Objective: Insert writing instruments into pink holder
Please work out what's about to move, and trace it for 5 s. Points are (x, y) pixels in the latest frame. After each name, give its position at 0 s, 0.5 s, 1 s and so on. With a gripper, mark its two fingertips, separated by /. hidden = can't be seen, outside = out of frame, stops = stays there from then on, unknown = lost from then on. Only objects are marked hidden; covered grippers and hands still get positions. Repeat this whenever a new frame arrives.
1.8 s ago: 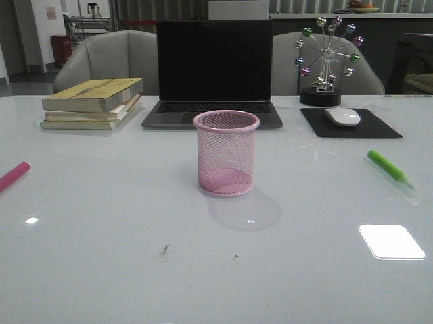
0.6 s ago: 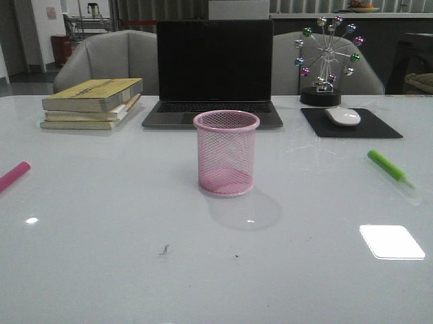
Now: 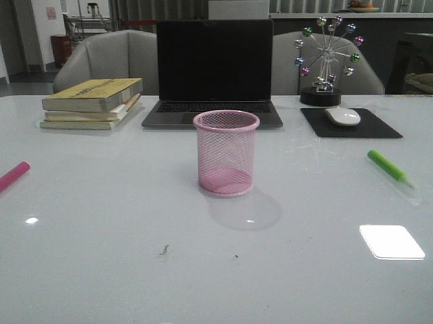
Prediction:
robot's right gripper: outside outside outside outside outside outside outside outside (404, 94)/outside (398, 148)/(428, 147) (384, 152)/(412, 152)

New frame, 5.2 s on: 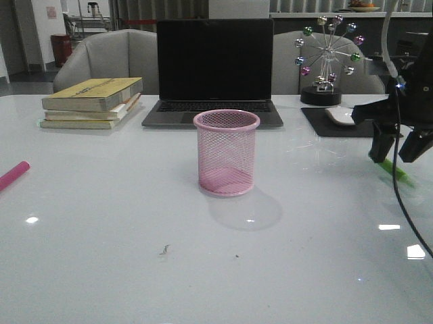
green highlighter pen: (394, 173) (395, 172) (387, 154) (365, 110) (342, 66) (270, 17) (235, 33) (229, 77) (226, 120) (224, 143) (223, 143)
robot's right gripper: (383, 162)/(411, 163) (381, 178)/(409, 179) (390, 185)/(410, 185) (383, 176)/(401, 176) (335, 74)/(353, 74) outside (223, 24)/(242, 23) (210, 82)/(227, 82) (202, 91)/(222, 89) (213, 73)/(236, 70) outside

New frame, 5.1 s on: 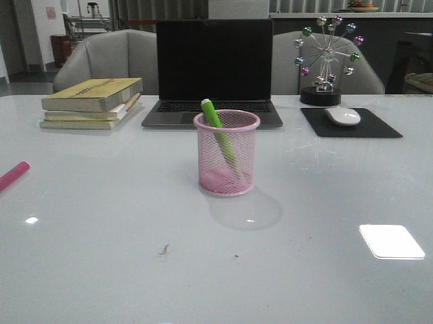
robot's left gripper: outside outside outside outside outside outside outside outside/(16, 140) outside/(20, 168) outside/(21, 189) outside/(13, 192)

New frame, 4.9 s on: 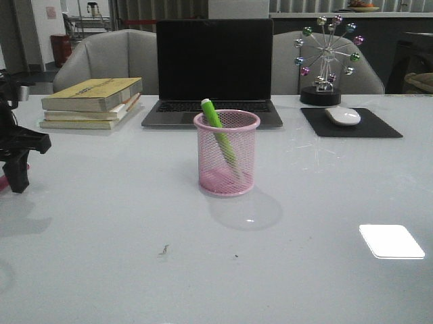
pink highlighter pen: (5, 182) (7, 182) (37, 129) (147, 0) hidden hidden (235, 8) (233, 48) (244, 68) (236, 120) (233, 141)
robot's left gripper: outside/(18, 190) outside/(6, 195) (38, 128)/(51, 128) outside outside outside (234, 9)/(245, 7) (230, 54)/(241, 53) (242, 72)/(253, 71) (233, 74)/(250, 73) (225, 68)/(249, 67)

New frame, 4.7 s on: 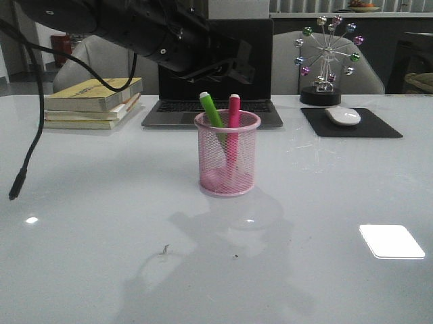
robot's left gripper: (227, 75)/(251, 74) (209, 23)/(234, 22) outside outside outside outside outside outside outside stops

